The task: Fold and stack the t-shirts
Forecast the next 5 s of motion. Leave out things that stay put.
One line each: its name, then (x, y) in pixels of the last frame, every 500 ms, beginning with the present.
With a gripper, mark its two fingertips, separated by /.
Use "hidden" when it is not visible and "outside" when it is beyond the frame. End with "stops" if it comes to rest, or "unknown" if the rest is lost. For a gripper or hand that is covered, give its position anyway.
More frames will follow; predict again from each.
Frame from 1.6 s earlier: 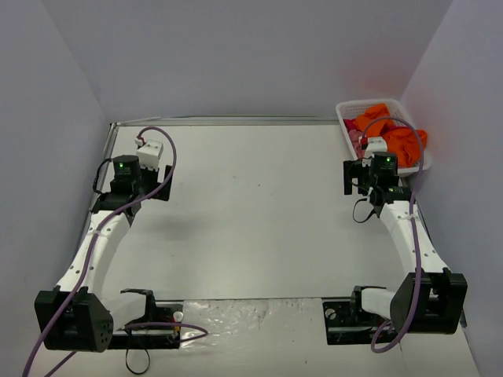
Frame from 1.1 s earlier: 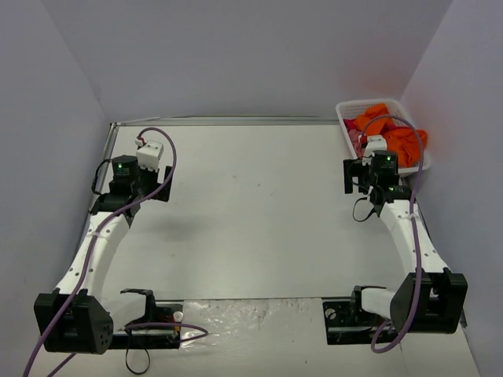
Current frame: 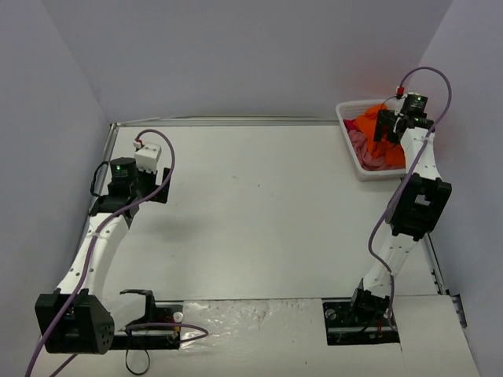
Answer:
orange t-shirt: (391, 136) (391, 136) (391, 136) (390, 136) (389, 135) (375, 124) (348, 133) (329, 157) (327, 165) stops
robot's right gripper: (379, 139)/(405, 141) (384, 146)/(404, 150) (384, 150)/(399, 153) (392, 150)/(393, 150) (392, 149)/(392, 149) (392, 91)/(392, 91) (326, 104)/(326, 104) (285, 175)/(295, 165) (317, 148)/(334, 140) (346, 140)/(362, 138) (365, 138)/(381, 138)

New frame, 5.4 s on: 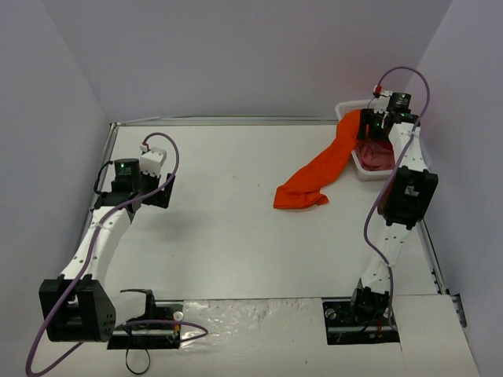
orange t-shirt: (327, 165) (327, 165) (327, 165) (327, 165) (328, 161) (292, 180) (273, 190) stops
robot's right gripper: (358, 137)/(372, 138) (358, 136)/(365, 136) (359, 136)/(361, 136) (361, 134)/(361, 134) (354, 111)/(354, 111) (288, 132)/(294, 127) (298, 154)/(315, 141) (322, 173)/(338, 166) (324, 187)/(339, 183) (321, 184)/(334, 180) (319, 185)/(329, 182)

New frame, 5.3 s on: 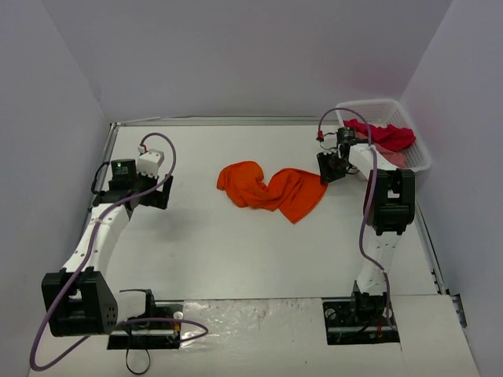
robot's left gripper: (141, 193)/(166, 200) (153, 188)/(177, 198) (186, 162)/(201, 171) (205, 171)/(215, 177) (215, 171)/(222, 174) (224, 174)/(227, 175) (225, 177)/(225, 177) (217, 163)/(217, 163) (217, 162)/(217, 162) (218, 163)/(218, 163) (217, 167)/(217, 167)
robot's right gripper: (322, 183)/(325, 182) (325, 183)/(325, 183) (328, 184)/(328, 184) (328, 185)/(328, 185) (329, 186)/(329, 186) (330, 187)/(330, 187) (330, 187)/(330, 187) (332, 177)/(333, 177) (323, 183)/(329, 181) stops

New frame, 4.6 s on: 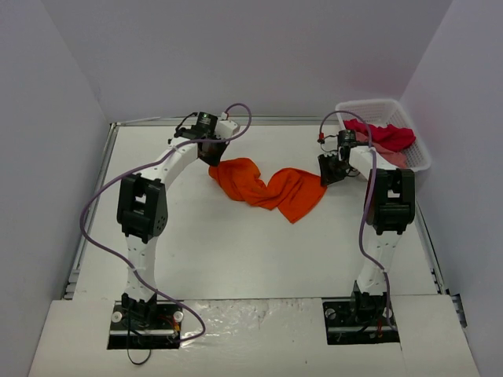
orange t-shirt: (270, 188) (270, 187) (266, 145) (269, 166) (258, 181) (215, 211) (212, 214) stops
robot's left gripper: (217, 165)/(217, 165) (215, 166)/(215, 166) (190, 125)/(190, 125) (163, 131)/(163, 131) (160, 159)/(160, 159) (156, 159)/(156, 159) (160, 168)/(160, 168) (156, 172)/(156, 172) stops
robot's right gripper: (322, 185)/(324, 185) (325, 180)/(325, 180) (348, 129)/(348, 129) (359, 129)/(359, 129) (354, 157)/(354, 157) (346, 167)/(361, 162) (315, 194)/(323, 189) (297, 196)/(302, 193) (288, 195)/(293, 192) (282, 194)/(286, 192) (281, 196)/(282, 195)

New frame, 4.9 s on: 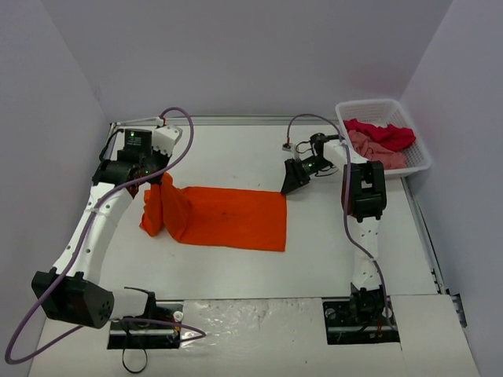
orange t-shirt: (214, 215) (214, 215) (223, 197) (233, 179) (231, 164) (231, 159) (238, 180) (245, 206) (234, 191) stops
robot's left gripper: (157, 175)/(157, 175) (158, 174)/(158, 174) (156, 168)/(156, 168) (153, 148)/(153, 148) (147, 144)/(147, 144) (135, 140)/(135, 140) (107, 145)/(107, 145) (155, 162)/(155, 162) (150, 150)/(173, 161) (144, 192)/(165, 207) (153, 221)/(166, 235)
robot's right gripper: (281, 195)/(283, 194) (282, 197)/(282, 197) (293, 178)/(293, 178) (309, 146)/(309, 146) (338, 115)/(338, 115) (358, 112)/(358, 112) (377, 104)/(377, 104) (343, 136)/(343, 136) (331, 132)/(343, 129) (328, 186)/(339, 180) (317, 205)/(327, 199)

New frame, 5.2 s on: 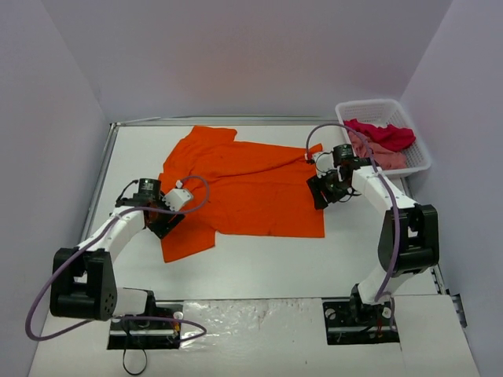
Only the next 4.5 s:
robot's left gripper: (154, 222)/(164, 233) (147, 210)/(157, 219) (150, 212)/(157, 219) (155, 220)/(157, 222) (156, 222)/(156, 222) (156, 222)/(156, 222) (156, 222)/(156, 222) (156, 221)/(156, 221) (155, 220)/(155, 220) (152, 213)/(152, 213)
robot's right gripper: (317, 208)/(326, 202) (315, 210)/(324, 205) (315, 211)/(323, 206) (316, 219)/(324, 214) (320, 220)/(328, 214) (323, 232)/(331, 226) (319, 238)/(325, 233) (319, 236)/(320, 235) (320, 235)/(320, 235) (318, 217)/(318, 217)

